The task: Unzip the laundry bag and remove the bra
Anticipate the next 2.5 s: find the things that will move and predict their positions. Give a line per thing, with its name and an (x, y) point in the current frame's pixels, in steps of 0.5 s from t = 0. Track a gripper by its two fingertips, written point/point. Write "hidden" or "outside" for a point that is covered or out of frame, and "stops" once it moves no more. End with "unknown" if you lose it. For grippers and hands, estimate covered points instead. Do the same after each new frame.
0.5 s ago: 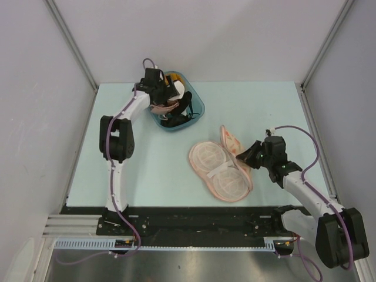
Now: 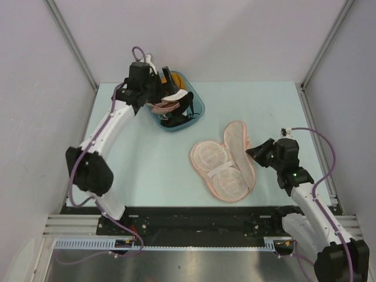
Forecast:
pink patterned mesh laundry bag: (226, 164) (234, 162) (237, 162) (234, 164) stops
robot's left gripper: (161, 95)/(179, 89) (175, 125)/(191, 124) (167, 121)/(184, 121) (165, 126)/(182, 128) (160, 131)/(178, 133) (159, 133)/(177, 136)
robot's right gripper: (248, 150)/(248, 150) (279, 142)/(279, 142) (243, 148)/(253, 152) (277, 140)/(289, 150) (275, 150)/(289, 164) (277, 150)/(291, 164)

